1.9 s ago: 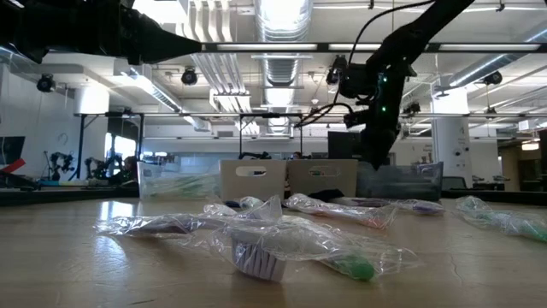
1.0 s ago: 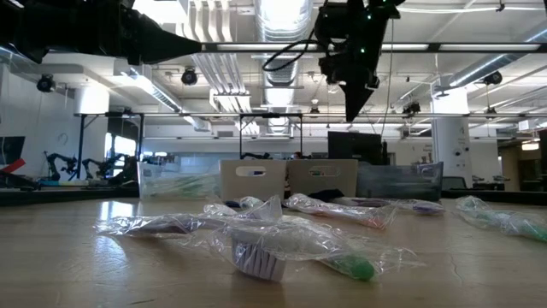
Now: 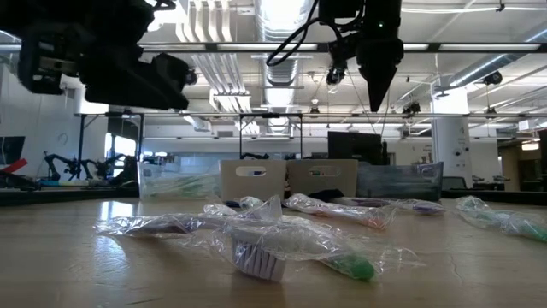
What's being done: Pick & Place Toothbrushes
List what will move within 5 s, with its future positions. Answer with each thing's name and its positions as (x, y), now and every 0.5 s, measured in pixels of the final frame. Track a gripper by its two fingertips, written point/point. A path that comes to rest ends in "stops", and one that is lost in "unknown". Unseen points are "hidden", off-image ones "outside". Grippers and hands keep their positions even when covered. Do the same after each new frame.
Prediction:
wrapped purple toothbrush: (214, 240) (214, 240) (214, 240) (208, 240) (182, 243) (160, 168) (141, 42) (166, 8) hidden hidden hidden
robot's left gripper: (183, 104)/(166, 104) (162, 157)/(128, 158) (153, 205)/(109, 209) (142, 234)/(102, 240) (107, 239)/(97, 240) (67, 176)/(58, 176) (141, 31)/(135, 30) outside outside (213, 5)/(212, 4) outside
robot's right gripper: (375, 112)/(375, 112) (375, 108)/(376, 108) (375, 108)/(375, 108) (375, 108)/(375, 108) (375, 108)/(375, 108) (375, 108)/(375, 108) (376, 106)/(376, 106) (349, 107)/(349, 107) (289, 55)/(290, 57) outside outside

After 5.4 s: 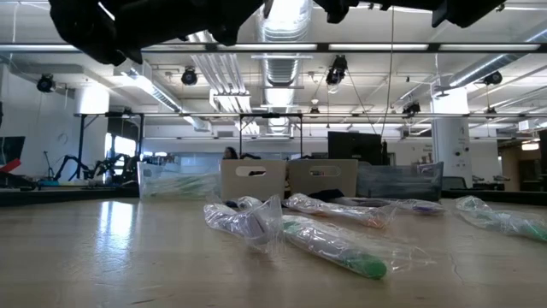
wrapped purple toothbrush: (268, 6) (279, 6) (279, 7) (305, 15) (319, 46) (316, 80) (317, 110) (316, 134) (313, 148) (313, 156) (315, 162)
robot's left gripper: outside outside outside (270, 49)/(264, 42) (234, 67)/(229, 62) (228, 76)/(222, 72) (226, 81)/(219, 76) stops
robot's right gripper: outside outside outside outside (321, 58)/(322, 58) (317, 90)/(318, 90) (319, 122)/(320, 122) (319, 137)/(320, 137) (319, 155)/(321, 155) (320, 162)/(321, 162) (321, 168)/(322, 168)

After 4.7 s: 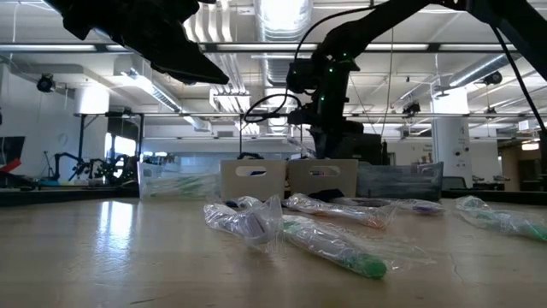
wrapped purple toothbrush: (313, 157) (316, 165) (320, 172) (322, 173) (323, 174) (323, 174) (323, 174) (323, 174) (323, 174) (323, 174) hidden
robot's right gripper: (320, 162)/(322, 162) (324, 172)/(325, 172) (326, 179)/(327, 179) (321, 178)/(327, 179) (314, 168)/(326, 169) (309, 135)/(320, 138) (312, 120)/(319, 123) (317, 115)/(321, 117) (301, 135)/(308, 137) (308, 176)/(324, 183) (304, 194)/(325, 203)

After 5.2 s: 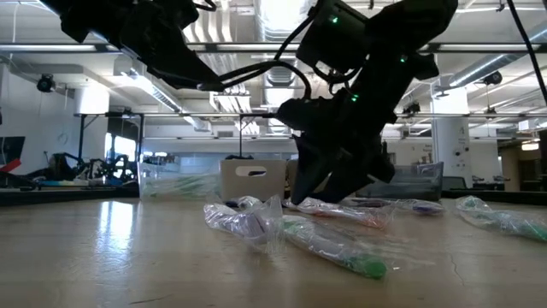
wrapped orange toothbrush: (339, 211) (340, 211) (360, 206) (365, 190) (360, 130) (350, 79) (337, 48) (325, 17) (320, 5) stops
robot's left gripper: (222, 89)/(217, 82) (222, 89)/(216, 82) (222, 89)/(217, 82) (221, 90)/(216, 82) (219, 92)/(215, 85) (239, 102)/(235, 96) (265, 50)/(253, 36) outside outside outside outside
robot's right gripper: (296, 209)/(319, 215) (302, 217)/(316, 220) (317, 224)/(318, 224) (313, 192)/(314, 192) (317, 123)/(317, 123) (307, 66)/(308, 66) outside outside outside stops

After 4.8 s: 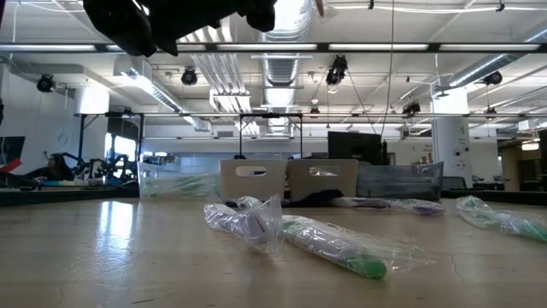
wrapped orange toothbrush: (320, 5) (318, 7) (316, 9) (289, 25) (262, 29) (246, 30) (261, 62) (259, 89) (258, 114) (259, 129) (259, 143)
robot's left gripper: outside outside outside (297, 2)/outside (266, 30)/(266, 28) (251, 29)/(252, 28) (256, 69)/(258, 69) (264, 91)/(265, 90) (253, 120)/(255, 119) (255, 132)/(257, 132) (252, 145)/(254, 145)
robot's right gripper: outside outside outside (372, 14)/(377, 23) (398, 63)/(405, 64) (405, 80)/(410, 80) (416, 70)/(418, 71) (414, 89)/(418, 90) stops

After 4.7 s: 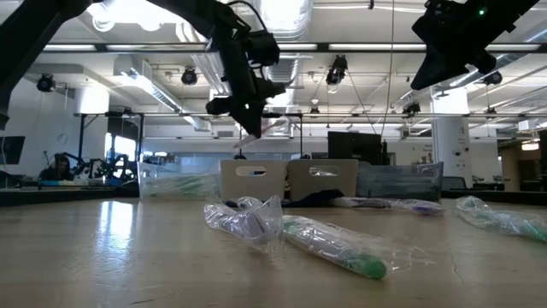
wrapped orange toothbrush: (260, 134) (259, 148) (257, 162) (256, 168) (254, 172) stops
robot's left gripper: (254, 137)/(256, 137) (251, 149)/(254, 149) (250, 165)/(253, 165) (249, 180)/(252, 180) (251, 177)/(258, 177) (250, 167)/(262, 166) (244, 146)/(255, 144) (257, 111)/(268, 108) (259, 67)/(268, 64) (262, 40)/(269, 35) (250, 44)/(254, 45)
robot's right gripper: (413, 88)/(416, 89) (412, 88)/(417, 89) (413, 88)/(416, 89) (413, 88)/(416, 89) (413, 88)/(416, 89) (414, 88)/(416, 89) (412, 87)/(417, 87) (411, 86)/(417, 87) (410, 86)/(418, 87) (407, 84)/(417, 86) (399, 76)/(411, 80)

